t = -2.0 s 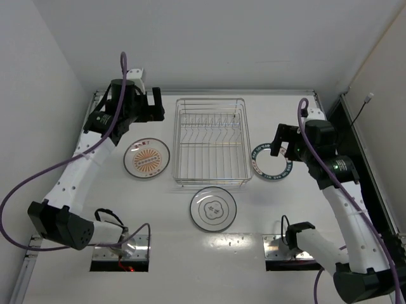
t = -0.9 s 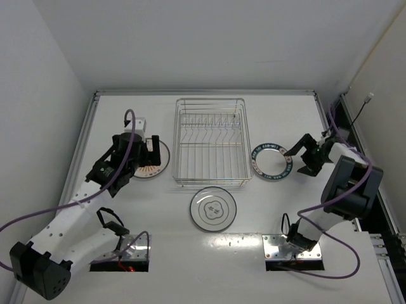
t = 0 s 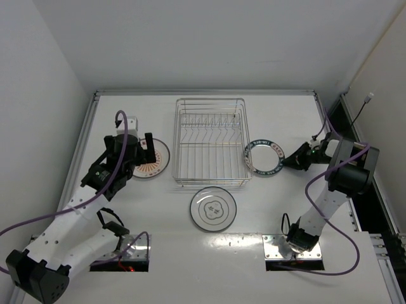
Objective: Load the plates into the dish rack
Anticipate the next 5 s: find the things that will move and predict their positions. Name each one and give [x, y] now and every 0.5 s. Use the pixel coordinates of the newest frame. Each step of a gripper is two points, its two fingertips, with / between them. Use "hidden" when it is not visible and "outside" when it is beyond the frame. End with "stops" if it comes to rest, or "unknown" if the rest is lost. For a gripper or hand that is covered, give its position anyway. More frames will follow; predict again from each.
green-rimmed white plate: [265, 158] [269, 153] [290, 141] [292, 130] [267, 112] [255, 115] [245, 117] [240, 118] [236, 125] stops
robot's right gripper: [283, 162]/[283, 163] [287, 159]/[287, 159] [306, 146]/[306, 146] [310, 133]/[310, 133] [285, 109]/[285, 109] [268, 113]/[268, 113] [259, 113]/[259, 113] [250, 115]/[250, 115] [243, 122]/[243, 122] [233, 125]/[249, 125] [255, 155]/[278, 158]

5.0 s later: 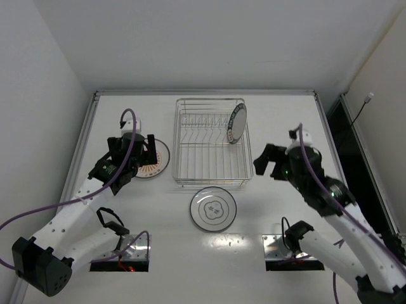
white plate with black motif: [213, 209] [213, 209] [213, 209] [212, 209] [212, 211] [222, 199] [230, 152] [234, 118] [231, 117] [231, 114] [231, 112]
robot's right gripper: [255, 162]/[277, 165] [240, 213]/[254, 222] [231, 210]/[242, 220] [225, 212]/[230, 216] [229, 218]/[229, 218] [242, 210]/[242, 210] [245, 140]/[245, 140] [249, 113]/[249, 113] [245, 115]/[245, 115] [246, 113]/[246, 113] [246, 109]/[246, 109]

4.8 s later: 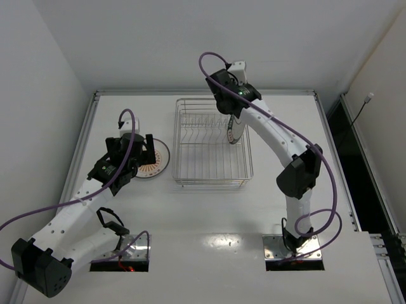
white plate with black motif: [232, 109] [230, 118] [231, 111] [232, 120] [230, 124] stops
orange sunburst plate: [147, 158] [147, 158] [147, 158] [147, 158] [147, 158] [147, 158] [147, 158] [147, 158] [147, 158] [136, 166] [126, 175]
robot's left gripper: [124, 154]/[149, 152] [124, 154]/[149, 152] [124, 154]/[149, 152] [124, 154]/[149, 152] [124, 154]/[149, 152] [125, 154]/[149, 152] [135, 166]/[158, 168] [140, 173]/[162, 177] [145, 176]/[161, 180] [151, 176]/[155, 177] [144, 171]/[152, 173]
robot's right gripper: [246, 102]/[246, 102] [243, 118]/[243, 118] [245, 106]/[245, 106] [241, 118]/[241, 118] [235, 127]/[237, 127] [230, 127]/[248, 126] [239, 140]/[261, 139] [238, 156]/[258, 154] [238, 158]/[257, 157] [242, 159]/[261, 158] [245, 161]/[264, 159]

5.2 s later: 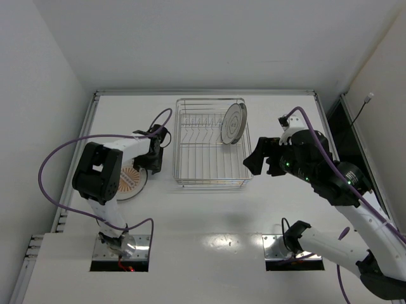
orange sunburst plate: [124, 179] [125, 179] [120, 180] [115, 182] [107, 189] [126, 155] [155, 114] [216, 99] [224, 113] [223, 118] [222, 123]
robot's left gripper: [141, 171]/[152, 172] [139, 171]/[150, 172] [123, 171]/[141, 174] [119, 173]/[134, 176] [128, 183]/[128, 183] [141, 151]/[141, 151] [160, 100]/[160, 100] [219, 94]/[219, 94] [227, 107]/[227, 107] [227, 111]/[227, 111] [224, 118]/[226, 117]
robot's right gripper: [246, 161]/[265, 160] [246, 161]/[265, 160] [247, 162]/[267, 160] [249, 163]/[269, 161] [252, 163]/[273, 162] [255, 164]/[275, 163] [260, 167]/[281, 166] [264, 172]/[285, 171] [265, 178]/[286, 177] [267, 181]/[289, 179] [269, 185]/[291, 183]

